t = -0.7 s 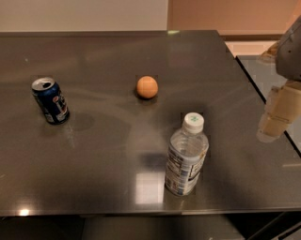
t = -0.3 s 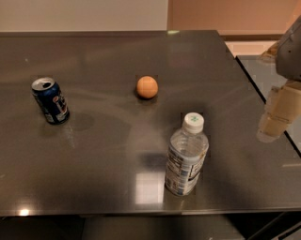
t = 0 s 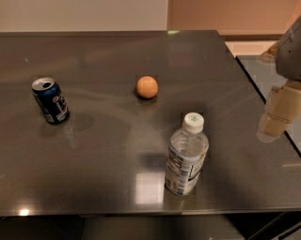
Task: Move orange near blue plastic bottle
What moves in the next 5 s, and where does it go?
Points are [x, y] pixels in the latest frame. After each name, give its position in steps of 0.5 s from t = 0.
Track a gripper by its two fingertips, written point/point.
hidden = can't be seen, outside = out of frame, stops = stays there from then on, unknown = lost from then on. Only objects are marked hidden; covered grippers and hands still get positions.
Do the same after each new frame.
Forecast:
robot gripper: [266, 137]/[261, 60] [257, 132]/[254, 58] [242, 126]/[243, 59] [225, 120]/[229, 60] [207, 113]/[214, 60] [188, 108]/[199, 58] [164, 106]/[177, 61] [157, 106]/[171, 63] [151, 105]/[164, 64] [145, 104]/[157, 66] [144, 102]/[152, 75]

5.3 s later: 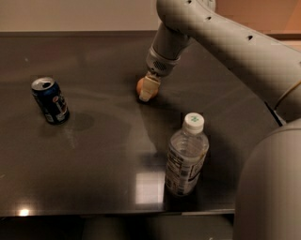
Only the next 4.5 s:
orange: [147, 88] [148, 87] [155, 89] [172, 94] [187, 104] [200, 117] [203, 127] [203, 135] [201, 137] [200, 137]
robot gripper: [144, 98]/[148, 82] [146, 98]/[150, 81] [155, 101]/[157, 83] [174, 107]/[172, 86] [193, 119]/[186, 95] [209, 133]/[197, 106] [212, 144]/[198, 116] [212, 152]/[198, 123] [211, 155]/[196, 127] [210, 153]/[196, 121]

